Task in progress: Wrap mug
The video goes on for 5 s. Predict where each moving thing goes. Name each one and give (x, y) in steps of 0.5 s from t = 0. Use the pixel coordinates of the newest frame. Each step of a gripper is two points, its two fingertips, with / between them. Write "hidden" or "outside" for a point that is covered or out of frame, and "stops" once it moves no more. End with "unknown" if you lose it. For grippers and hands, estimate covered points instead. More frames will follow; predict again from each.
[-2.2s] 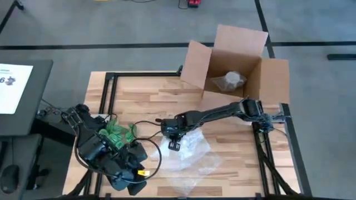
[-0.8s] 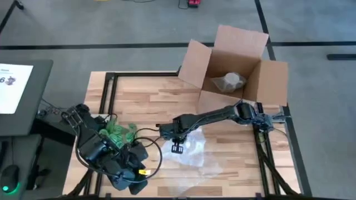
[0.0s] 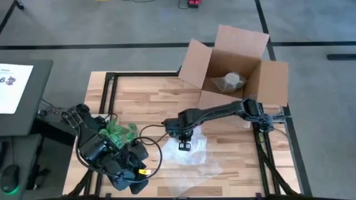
clear bubble wrap: (188, 158) (186, 158) (186, 156) (185, 156) (184, 154) (183, 153) (183, 153) stops
left gripper: (144, 158)/(146, 166) (144, 158)/(146, 166) (144, 158)/(146, 166) (145, 158)/(147, 166) (145, 158)/(147, 166) (145, 158)/(148, 166) (144, 159)/(147, 167) (142, 160)/(144, 170) (139, 161)/(142, 172) (139, 160)/(142, 170) (137, 157)/(140, 167)
right gripper: (184, 137)/(186, 137) (180, 137)/(182, 137) (180, 132)/(183, 132) (178, 139)/(181, 139) (178, 133)/(180, 133) (176, 133)/(179, 133) (174, 134)/(177, 134) (171, 134)/(174, 134) stops

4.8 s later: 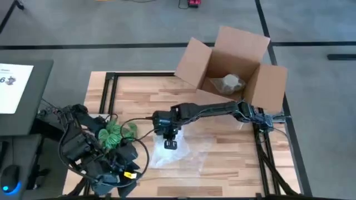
clear bubble wrap: (180, 153) (180, 153) (177, 152) (175, 153) (172, 154) (171, 151) (170, 150) stops
left gripper: (137, 158)/(140, 168) (136, 156)/(140, 165) (137, 156)/(140, 164) (137, 156)/(141, 165) (137, 157)/(142, 166) (138, 157)/(143, 167) (138, 157)/(143, 167) (143, 160)/(146, 168) (144, 158)/(144, 166) (141, 143)/(142, 151) (142, 125)/(145, 132)
right gripper: (170, 133)/(173, 134) (169, 135)/(172, 136) (168, 137)/(171, 137) (166, 137)/(169, 138) (164, 138)/(166, 139) (163, 130)/(166, 131) (164, 129)/(167, 130) (164, 127)/(167, 127) (165, 122)/(168, 123) stops

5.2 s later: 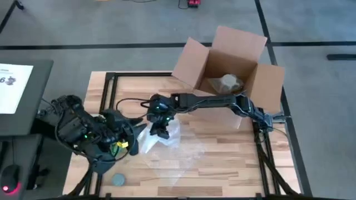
clear bubble wrap: (170, 148) (170, 148) (170, 148) (170, 147) (170, 147) (170, 146) (169, 145) (169, 146) (167, 153) (166, 162) (165, 163)
left gripper: (144, 118)/(147, 124) (144, 119)/(148, 126) (145, 120)/(149, 126) (145, 120)/(149, 126) (145, 121)/(149, 127) (145, 122)/(149, 128) (145, 122)/(149, 129) (145, 123)/(149, 129) (145, 123)/(149, 130) (145, 125)/(149, 131) (145, 126)/(149, 132)
right gripper: (162, 123)/(165, 124) (162, 123)/(165, 124) (164, 122)/(166, 123) (163, 119)/(166, 120) (162, 124)/(165, 124) (163, 120)/(165, 121) (163, 116)/(166, 116) (163, 118)/(166, 119) (164, 127)/(167, 127) (164, 137)/(168, 137) (161, 136)/(169, 137)

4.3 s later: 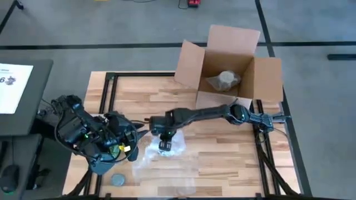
clear bubble wrap: (166, 162) (165, 163) (165, 164) (165, 164) (164, 163) (164, 160) (164, 159) (163, 158) (162, 155) (160, 155) (159, 154)
left gripper: (145, 124)/(149, 131) (145, 126)/(149, 132) (146, 127)/(150, 133) (145, 132)/(149, 137) (141, 148)/(145, 154) (132, 179)/(133, 187) (133, 183)/(135, 190) (134, 187)/(137, 193) (137, 186)/(140, 192) (136, 183)/(139, 189) (136, 179)/(138, 186)
right gripper: (165, 137)/(168, 137) (162, 136)/(169, 137) (159, 136)/(170, 136) (160, 139)/(173, 136) (165, 150)/(177, 142) (171, 169)/(181, 158) (178, 174)/(185, 166) (182, 177)/(189, 171) (180, 168)/(187, 163) (176, 158)/(182, 155) (172, 147)/(177, 147)

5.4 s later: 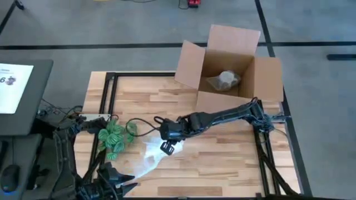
left gripper: (135, 177)/(138, 183) (140, 194)/(137, 199) (143, 187)/(143, 194) (146, 180)/(148, 190) (149, 172)/(151, 182) (149, 158)/(151, 171) (146, 152)/(149, 164) (143, 154)/(147, 162) (141, 155)/(145, 161) (138, 155)/(141, 160) (136, 159)/(139, 162)

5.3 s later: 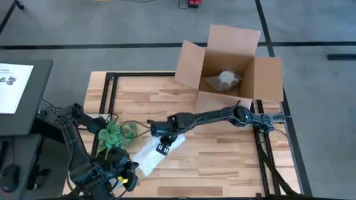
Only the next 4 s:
clear bubble wrap: (157, 151) (159, 153) (157, 147) (158, 150) (159, 148) (161, 145) (161, 145) (164, 144) (166, 148)
left gripper: (137, 163)/(139, 165) (137, 164)/(139, 166) (138, 166)/(140, 168) (138, 167)/(140, 169) (139, 168)/(141, 170) (140, 169)/(141, 171) stops

